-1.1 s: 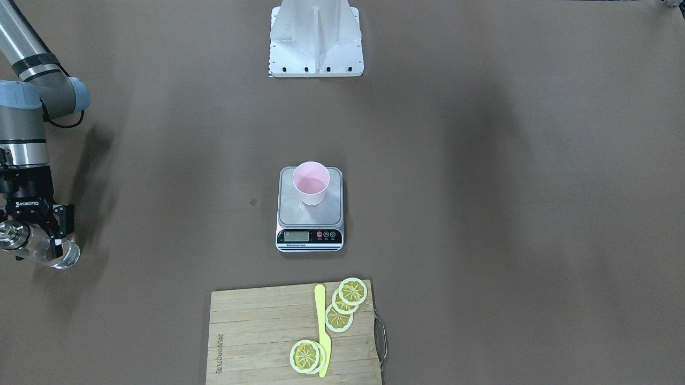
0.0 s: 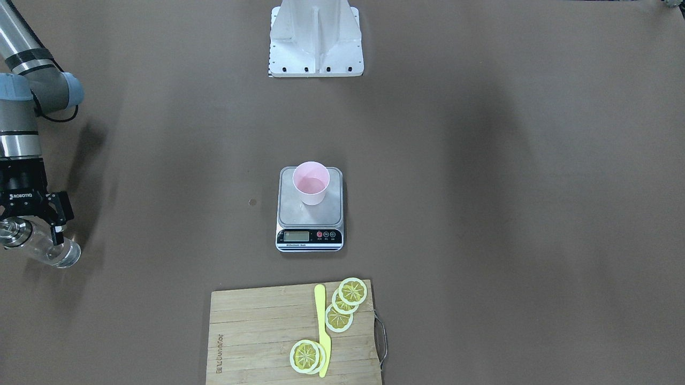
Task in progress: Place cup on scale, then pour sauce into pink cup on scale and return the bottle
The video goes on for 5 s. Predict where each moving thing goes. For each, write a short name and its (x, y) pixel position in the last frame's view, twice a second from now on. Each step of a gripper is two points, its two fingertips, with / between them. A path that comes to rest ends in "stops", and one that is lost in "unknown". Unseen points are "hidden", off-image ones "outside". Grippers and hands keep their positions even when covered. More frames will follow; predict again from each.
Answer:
robot's right gripper: (57, 244)/(13, 247) (53, 220)/(10, 225) (46, 182)/(3, 188) (33, 153)/outside outside outside outside outside outside outside outside

